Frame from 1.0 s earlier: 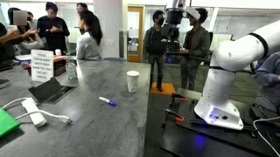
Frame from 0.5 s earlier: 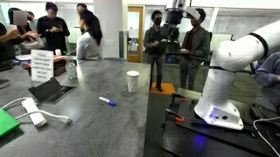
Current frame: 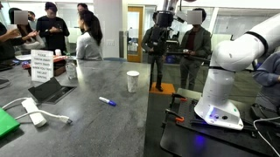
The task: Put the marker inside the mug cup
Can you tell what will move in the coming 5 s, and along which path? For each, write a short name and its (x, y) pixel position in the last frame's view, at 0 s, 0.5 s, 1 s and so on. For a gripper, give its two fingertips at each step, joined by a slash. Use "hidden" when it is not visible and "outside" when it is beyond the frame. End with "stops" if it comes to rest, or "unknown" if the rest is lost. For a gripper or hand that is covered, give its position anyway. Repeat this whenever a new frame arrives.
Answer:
white marker with blue cap: (108, 101) (108, 101) (108, 101) (108, 101) (108, 101) (108, 101) (108, 101) (106, 95) (105, 89) (108, 78) (112, 71)
gripper: (161, 49)/(155, 50) (141, 61)/(134, 65) (122, 77)/(114, 82) (113, 87)/(105, 92) (109, 91)/(100, 97) (108, 94)/(100, 100) (106, 98)/(101, 102) (102, 99)/(100, 100) (97, 88)/(96, 89) (99, 72)/(99, 73) (108, 63)/(109, 63)

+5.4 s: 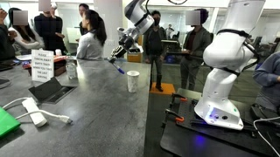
white marker with blue cap: (115, 66) (117, 65) (117, 57) (123, 59) (127, 62) (131, 66) (134, 69) hidden hidden hidden hidden
gripper: (110, 62)/(111, 63) (111, 62)/(112, 62) (111, 51)/(113, 51) (120, 53)/(121, 53) (125, 57)/(126, 57) (132, 64)/(133, 64) (132, 64)/(133, 65) (129, 63)/(130, 64) (127, 62)/(130, 64) (123, 60)/(127, 64) (119, 61)/(120, 64)

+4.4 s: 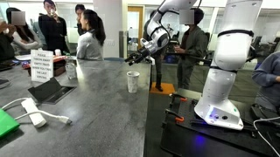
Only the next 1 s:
gripper: (126, 62)/(129, 65) (117, 59)/(119, 62) (126, 63)/(125, 66)

